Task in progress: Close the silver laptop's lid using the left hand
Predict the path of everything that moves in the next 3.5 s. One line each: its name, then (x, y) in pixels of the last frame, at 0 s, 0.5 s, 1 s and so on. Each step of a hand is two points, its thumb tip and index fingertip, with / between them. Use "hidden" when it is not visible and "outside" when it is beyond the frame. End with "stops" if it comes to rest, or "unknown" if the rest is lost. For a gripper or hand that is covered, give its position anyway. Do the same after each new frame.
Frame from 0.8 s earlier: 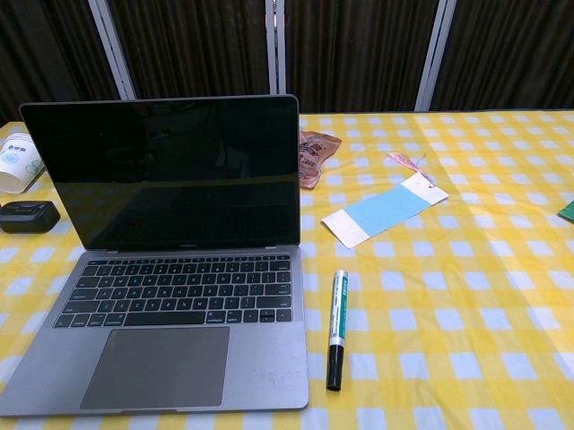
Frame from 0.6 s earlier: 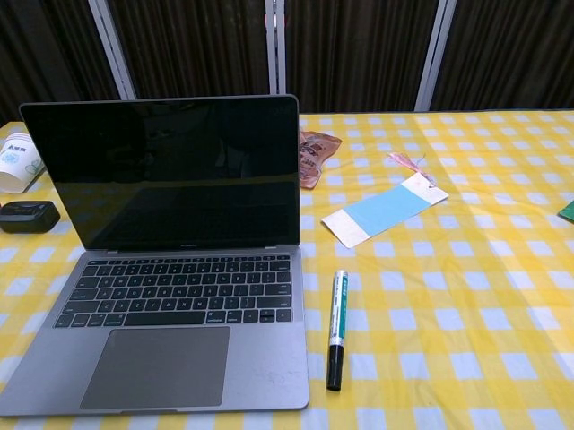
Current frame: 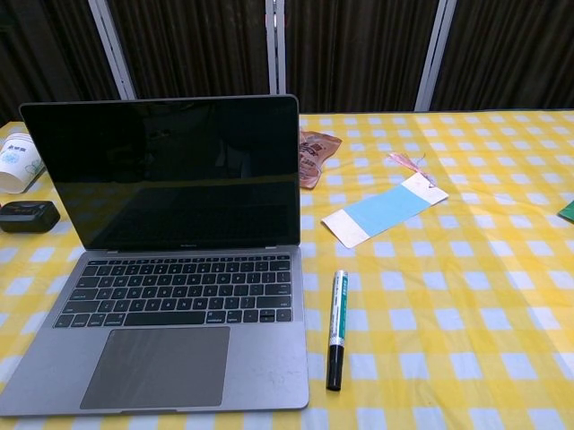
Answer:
silver laptop: (170, 254) (170, 254) (170, 255) (165, 267) (162, 302) (163, 328) (165, 334) (167, 334)
left robot hand: outside (92, 51)/(154, 72) (96, 73)/(143, 107) (76, 88)/(128, 133) (71, 144)/(124, 194) (102, 225)/(147, 271) (128, 284)/(166, 328) (107, 219)/(166, 237)

